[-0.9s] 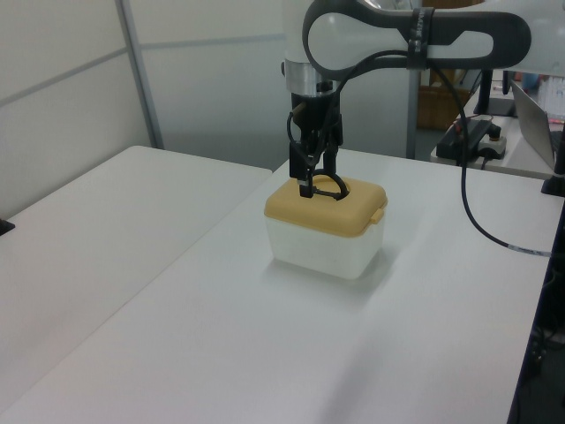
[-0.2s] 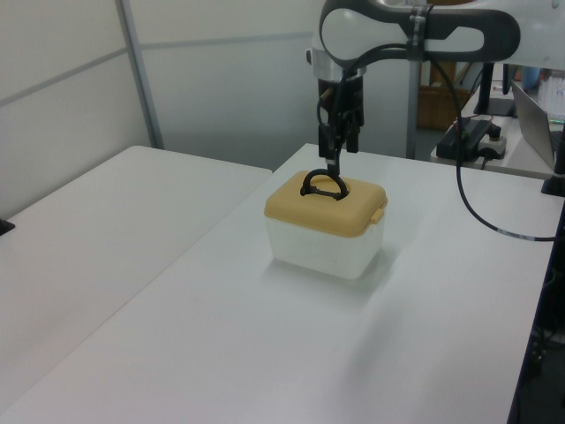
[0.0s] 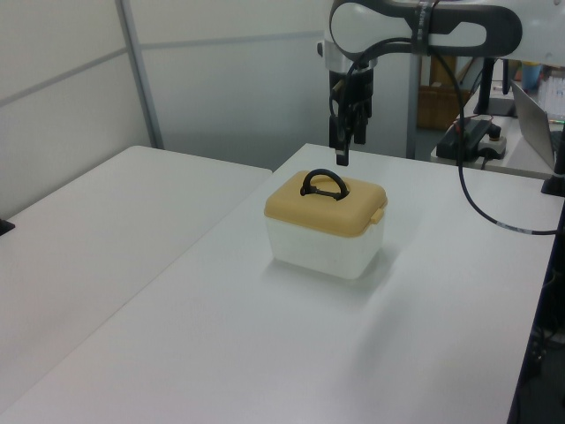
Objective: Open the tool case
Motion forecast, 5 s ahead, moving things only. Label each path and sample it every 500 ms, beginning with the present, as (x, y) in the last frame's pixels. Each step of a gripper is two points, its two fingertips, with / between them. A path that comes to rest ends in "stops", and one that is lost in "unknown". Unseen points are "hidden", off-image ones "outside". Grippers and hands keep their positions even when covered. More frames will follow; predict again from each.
yellow tool case lid with black handle: (326, 203) (326, 203) (326, 203) (326, 203) (326, 203) (328, 199) (325, 192) (297, 206) (258, 258) (255, 312) (258, 335)
gripper: (360, 143)/(344, 164) (354, 147)/(339, 167) (347, 155)/(332, 175) (336, 177)/(323, 193) (329, 180)/(323, 186) (327, 182)/(326, 184) (335, 167)/(333, 169) (295, 182)/(294, 184) (259, 227)/(257, 230) (249, 284)/(247, 288) (258, 307)/(255, 311)

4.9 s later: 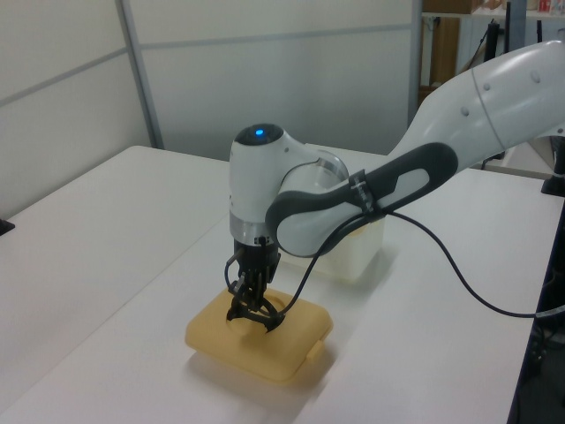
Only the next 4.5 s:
gripper: (256, 305)/(253, 308) (254, 314)/(251, 318) (254, 313)/(247, 322) (263, 259)/(240, 281) (303, 198)/(279, 223) (345, 161)/(324, 182) (349, 157)/(328, 178) (349, 151)/(327, 172) stops

